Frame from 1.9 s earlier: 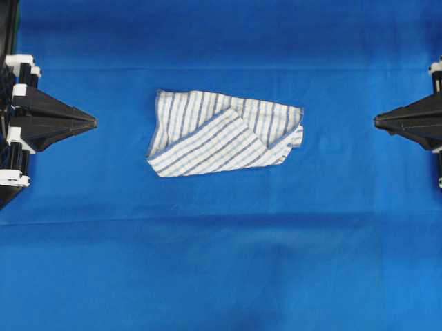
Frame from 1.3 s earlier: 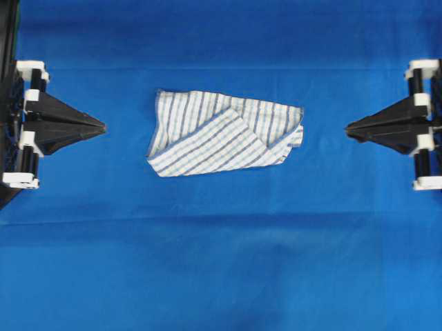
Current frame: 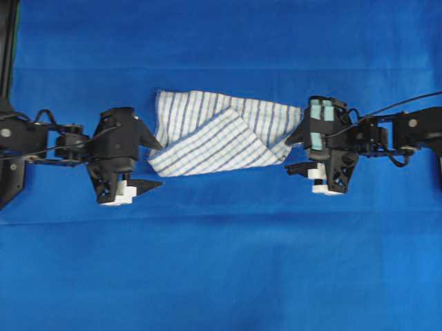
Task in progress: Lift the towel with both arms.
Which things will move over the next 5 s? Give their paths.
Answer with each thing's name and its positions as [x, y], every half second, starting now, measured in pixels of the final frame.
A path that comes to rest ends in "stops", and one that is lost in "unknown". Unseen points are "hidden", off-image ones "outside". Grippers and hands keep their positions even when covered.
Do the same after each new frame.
blue and white striped towel: [222, 132] [222, 132] [218, 135] [213, 120] [215, 112] [219, 121] [223, 130] [225, 134] stops
robot's left gripper: [156, 164] [154, 165] [151, 158] [130, 122] [103, 88] [103, 83] [97, 80] [136, 121] [146, 147] [155, 161] [157, 163]
robot's right gripper: [295, 154] [291, 148] [294, 144] [302, 113] [324, 64] [328, 58] [328, 55] [316, 93] [316, 131] [309, 142] [305, 145]

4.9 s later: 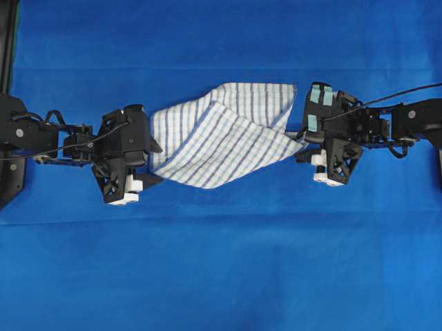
blue and white striped towel: [225, 134] [224, 130] [221, 120] [216, 97] [214, 65] [218, 90] [221, 116] [224, 142] stops
robot's left gripper: [157, 163] [155, 160] [149, 130] [118, 87] [101, 57] [104, 54] [103, 62] [140, 128] [154, 158] [162, 165] [158, 166]
robot's right gripper: [306, 146] [304, 145] [304, 113] [321, 52] [335, 13] [336, 9] [334, 17] [302, 104] [286, 143] [274, 160] [272, 158]

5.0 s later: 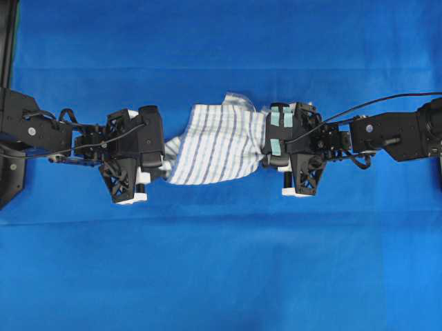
blue and white striped towel: [223, 141] [222, 140] [221, 128] [219, 94] [219, 71] [225, 88] [225, 116] stops
robot's left gripper: [158, 166] [159, 162] [155, 143] [142, 104] [130, 89] [129, 87] [133, 104] [145, 148] [153, 163] [166, 169] [167, 163]
robot's right gripper: [272, 158] [275, 150] [286, 116] [310, 49] [317, 23] [320, 25] [316, 39] [277, 112] [260, 147] [256, 145] [256, 145]

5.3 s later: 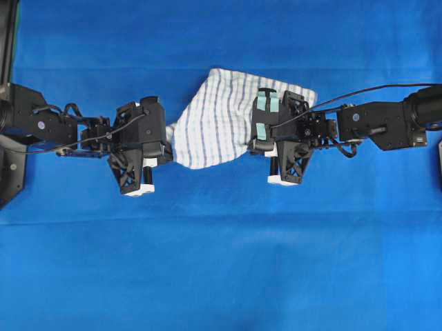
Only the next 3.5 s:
blue and white striped towel: [227, 118] [227, 119] [234, 123] [230, 95] [231, 110] [233, 125] [234, 138] [234, 138]
robot's left gripper: [167, 155] [167, 151] [158, 128] [142, 86] [127, 71] [133, 67] [139, 85] [161, 99]
robot's right gripper: [258, 145] [265, 131] [290, 87] [309, 36] [315, 17] [315, 17] [308, 37] [291, 85]

